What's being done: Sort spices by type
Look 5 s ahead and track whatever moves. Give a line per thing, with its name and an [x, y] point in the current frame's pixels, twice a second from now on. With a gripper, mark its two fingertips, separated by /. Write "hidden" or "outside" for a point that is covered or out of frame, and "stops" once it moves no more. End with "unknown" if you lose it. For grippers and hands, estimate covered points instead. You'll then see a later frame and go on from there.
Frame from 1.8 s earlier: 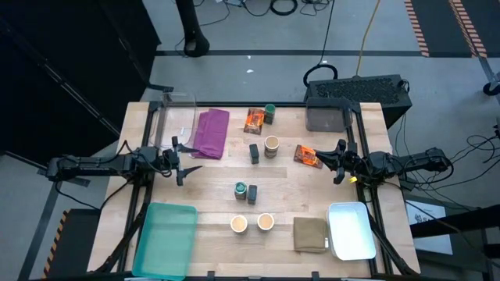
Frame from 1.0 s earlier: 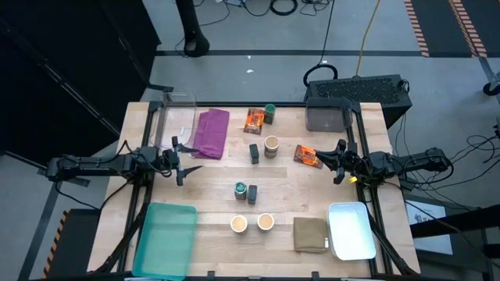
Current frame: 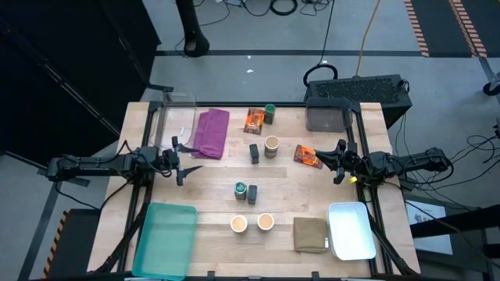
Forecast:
robot's left gripper: [200, 152]/[202, 167] [200, 152]/[202, 167] [200, 152]/[202, 167] [201, 151]/[201, 166] [196, 145]/[195, 159] [189, 132]/[190, 144] [189, 131]/[189, 142] [190, 132]/[189, 140] [197, 134]/[197, 142] [205, 131]/[206, 140] [209, 132]/[212, 141]
robot's right gripper: [316, 154]/[316, 154] [316, 154]/[316, 154] [316, 154]/[316, 154] [316, 154]/[316, 154] [319, 153]/[319, 153] [318, 152]/[318, 152] [314, 146]/[314, 146] [310, 148]/[310, 148] stops

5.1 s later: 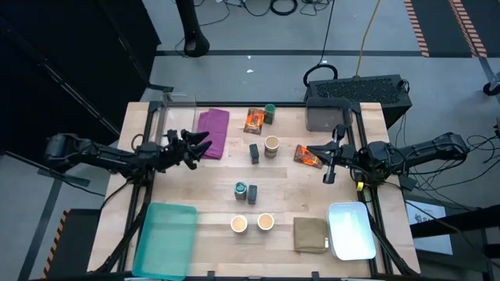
robot's left gripper: [210, 133]/[212, 142] [210, 133]/[212, 142] [210, 134]/[213, 142] [214, 142]/[215, 151] [216, 145]/[217, 155] [215, 161]/[219, 174] [216, 165]/[219, 179] [227, 170]/[228, 185] [235, 173]/[237, 188] [239, 173]/[241, 189] [238, 175]/[241, 193]
robot's right gripper: [307, 148]/[307, 148] [306, 148]/[306, 148] [306, 148]/[306, 148] [306, 149]/[306, 149] [305, 150]/[305, 150] [305, 150]/[305, 150] [305, 150]/[305, 150] [306, 148]/[306, 148] [296, 148]/[296, 148] [301, 150]/[301, 150] [301, 150]/[301, 150]

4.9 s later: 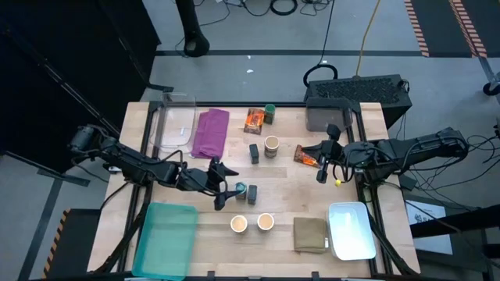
green-capped spice jar: [241, 190] [241, 190] [241, 190] [241, 190] [241, 190] [235, 177] [225, 156] [193, 120] hidden hidden hidden
robot's left gripper: [239, 175]/[242, 192] [238, 176]/[241, 194] [240, 178]/[242, 196] [241, 180]/[243, 198] [243, 179]/[246, 196] [243, 181]/[245, 192] [230, 153]/[235, 163] [184, 107]/[194, 110] [171, 94]/[181, 94] [173, 94]/[183, 93] [174, 97]/[184, 96]

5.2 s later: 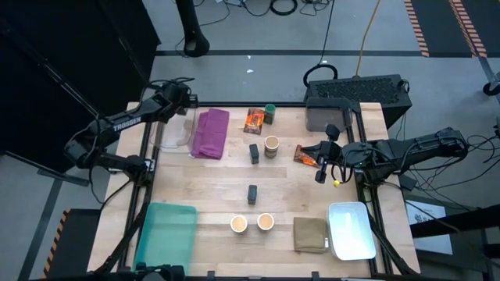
robot's left gripper: [176, 97]/[185, 97] [177, 103]/[187, 103] [178, 103]/[188, 103] [178, 104]/[189, 103] [177, 106]/[187, 105] [177, 106]/[187, 105] [176, 107]/[186, 107] [176, 107]/[187, 106] [175, 107]/[187, 106] [182, 106]/[192, 108] [180, 115]/[180, 116]

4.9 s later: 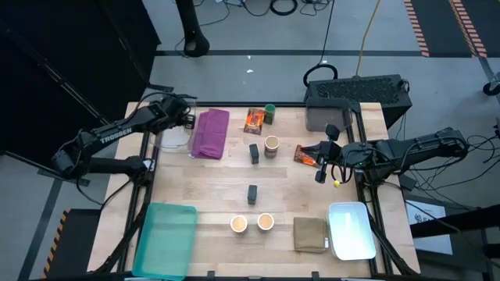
robot's left gripper: [179, 115]/[179, 115] [181, 118]/[181, 118] [179, 115]/[179, 115] [189, 114]/[189, 114] [214, 140]/[214, 141] [218, 171]/[218, 171] [212, 165]/[212, 165] [201, 152]/[201, 152] stops
robot's right gripper: [301, 150]/[301, 150] [301, 150]/[301, 150] [301, 150]/[301, 150] [301, 150]/[301, 150] [300, 150]/[300, 150] [297, 148]/[297, 148] [289, 142]/[289, 142] [278, 138]/[278, 138] [274, 132]/[276, 131] [264, 143]/[277, 134] [263, 144]/[278, 133]

